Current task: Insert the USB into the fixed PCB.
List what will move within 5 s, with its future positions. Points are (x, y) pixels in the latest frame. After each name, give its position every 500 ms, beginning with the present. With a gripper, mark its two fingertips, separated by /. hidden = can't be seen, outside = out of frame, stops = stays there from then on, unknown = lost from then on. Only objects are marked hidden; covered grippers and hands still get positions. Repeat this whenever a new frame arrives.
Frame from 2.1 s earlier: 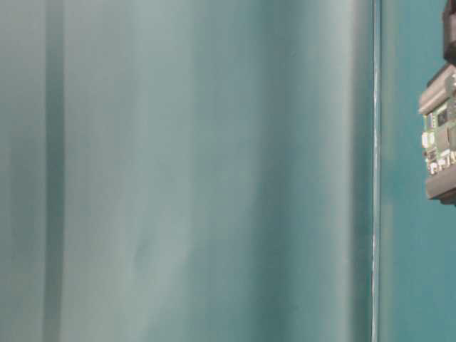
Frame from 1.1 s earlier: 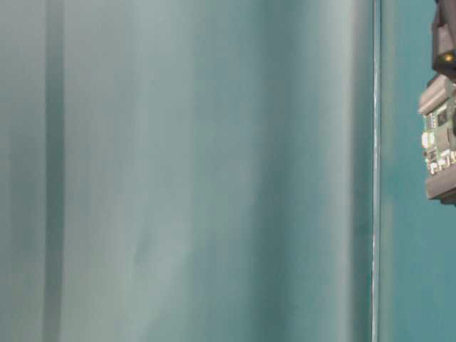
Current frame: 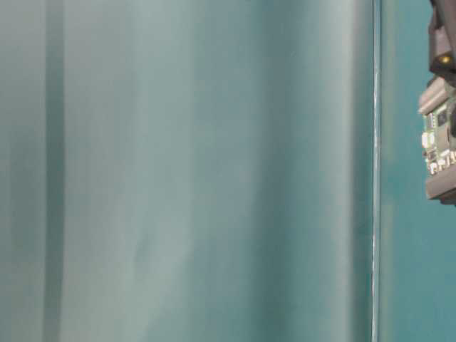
right gripper: outside outside outside outside outside outside outside (381, 55)/(396, 53) (385, 25)/(399, 21) (371, 4)/(379, 1) outside

